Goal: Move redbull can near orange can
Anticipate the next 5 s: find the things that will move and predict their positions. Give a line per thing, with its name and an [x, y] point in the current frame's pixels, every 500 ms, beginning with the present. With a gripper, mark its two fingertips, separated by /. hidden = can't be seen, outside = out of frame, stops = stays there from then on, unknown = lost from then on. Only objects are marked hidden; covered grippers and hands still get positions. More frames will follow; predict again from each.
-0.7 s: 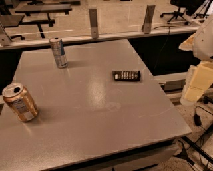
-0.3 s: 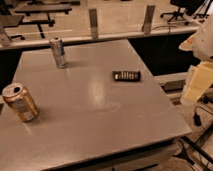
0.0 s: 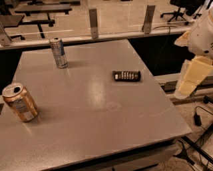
robot gripper with yellow fingers: [179, 96]/[178, 44] [161, 82]/[163, 38] [140, 73]/[145, 37] [118, 68]/[126, 40] [101, 63]/[110, 40] [91, 57]/[99, 37] [81, 53]/[89, 36] [71, 50]/[79, 35] [62, 52]/[70, 37] [56, 53]/[63, 38] [52, 55]/[59, 41]

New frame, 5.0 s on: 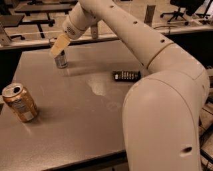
silver and blue Red Bull can: [59, 53] [59, 53] [59, 53] [61, 51] [61, 54] [58, 61] [51, 71] [45, 80] [43, 84] [43, 87] [43, 92]
robot gripper with yellow fingers: [52, 55]/[59, 41] [50, 56]/[57, 43] [53, 54]/[57, 44] [57, 51]/[59, 45] [58, 55]/[60, 48] [55, 63]/[58, 54] [48, 73]/[51, 63] [42, 82]/[46, 72] [40, 87]/[44, 76] [40, 90]/[43, 79] [41, 95]/[44, 84]

